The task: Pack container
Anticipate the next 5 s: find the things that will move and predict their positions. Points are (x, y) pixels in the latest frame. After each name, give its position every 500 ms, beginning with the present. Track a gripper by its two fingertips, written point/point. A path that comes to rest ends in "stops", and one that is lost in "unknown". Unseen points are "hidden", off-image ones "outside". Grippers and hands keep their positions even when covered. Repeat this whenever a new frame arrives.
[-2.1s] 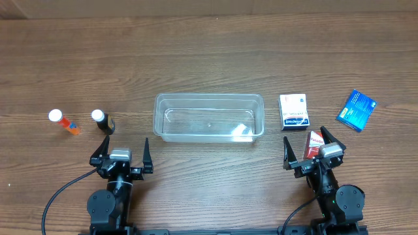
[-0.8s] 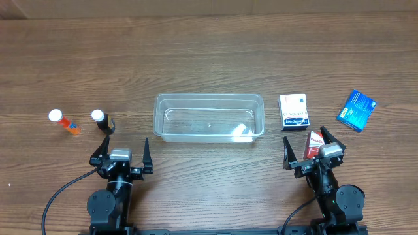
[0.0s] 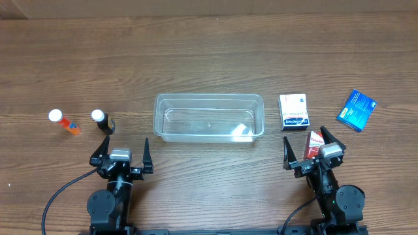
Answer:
dark bottle with white cap: (103, 122) (103, 122) (103, 122) (103, 122) (103, 122) (103, 122) (103, 123) (104, 125) (119, 122) (151, 113) (168, 110)
robot's left gripper: (109, 137)/(146, 140) (112, 138)/(146, 138) (95, 117)/(134, 113) (103, 134)/(140, 128) (76, 121)/(110, 109) (87, 121)/(111, 113) (90, 121)/(112, 114) (98, 119)/(105, 117) (117, 99)/(124, 97) (160, 100)/(167, 99) (164, 105)/(170, 104)
robot's right gripper: (286, 138)/(321, 128) (287, 137)/(320, 130) (289, 115)/(323, 112) (287, 114)/(321, 115) stops

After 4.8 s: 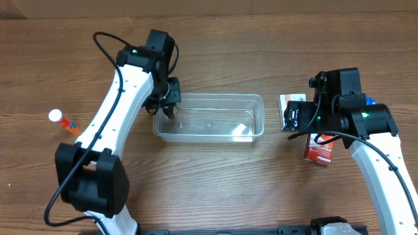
orange tube with white cap: (65, 122) (65, 122) (65, 122) (65, 122) (65, 122) (65, 122) (63, 124) (83, 118) (151, 100) (164, 118) (161, 119)
robot's left gripper: (164, 105)/(171, 104) (158, 106)/(173, 103) (157, 106)/(173, 104) (143, 97)/(172, 92) (25, 123)/(56, 94) (44, 136)/(70, 113) (59, 129)/(67, 122) (73, 120)/(80, 115) (153, 105)/(161, 103) (161, 119)/(168, 118) (154, 122)/(175, 119)

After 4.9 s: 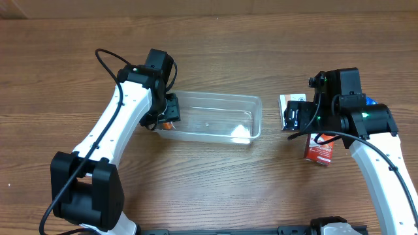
robot's left gripper: (155, 122)/(174, 119) (151, 101)/(176, 97) (115, 76)/(143, 67) (91, 77)/(122, 64) stops
robot's right gripper: (285, 116)/(319, 117) (286, 116)/(319, 117) (280, 120)/(280, 120) (256, 114)/(256, 114) (251, 106)/(251, 106) (249, 108)/(249, 108) (248, 102)/(248, 102) (248, 101)/(251, 100) (287, 75)/(321, 73) (281, 101)/(311, 99) (280, 112)/(308, 110)

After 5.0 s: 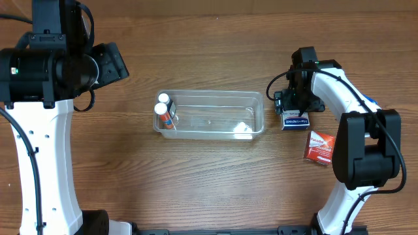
white and navy plaster box: (294, 112) (295, 113) (291, 91) (261, 104) (246, 110) (243, 112) (242, 113) (242, 114) (242, 111) (241, 105) (239, 100)
robot's right gripper: (280, 112)/(308, 110) (285, 113)/(304, 112) (279, 90)/(299, 89) (239, 106)/(258, 104) (235, 108)/(257, 106) (234, 108)/(259, 106) (236, 111)/(259, 108) (230, 117)/(251, 113) (221, 120)/(241, 111) (230, 105)/(250, 95) (234, 88)/(238, 86)

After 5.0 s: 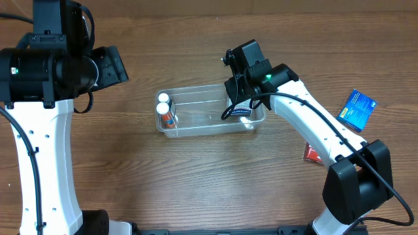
white and navy plaster box: (239, 100) (240, 101) (240, 98) (239, 94) (238, 94) (238, 95) (238, 95) (243, 107) (245, 110) stops
robot's right gripper: (234, 88)/(238, 86) (236, 98)/(240, 96) (238, 96)/(242, 94) (236, 81)/(240, 80) (235, 84)/(239, 82) (236, 84)/(240, 82) (234, 83)/(241, 80) (235, 85)/(241, 82) (240, 94)/(246, 92) (249, 80)/(260, 76) (282, 98)/(288, 98)

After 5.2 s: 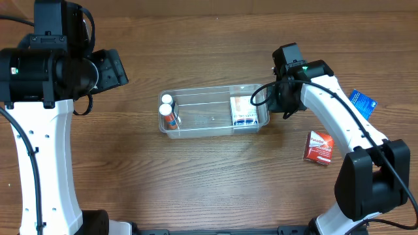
blue box: (357, 110) (357, 110) (357, 110) (357, 110) (357, 110) (355, 112) (332, 88) (249, 93) (209, 105) (211, 111) (214, 114)
robot's right gripper: (275, 107)/(281, 107) (266, 116)/(271, 115) (295, 85)/(327, 94) (358, 90)/(384, 110) (344, 107)/(369, 125) (344, 112)/(362, 124) (322, 88)/(344, 98) (220, 101)/(245, 98) (199, 112)/(222, 111) (200, 119)/(223, 118) (199, 123)/(229, 120)

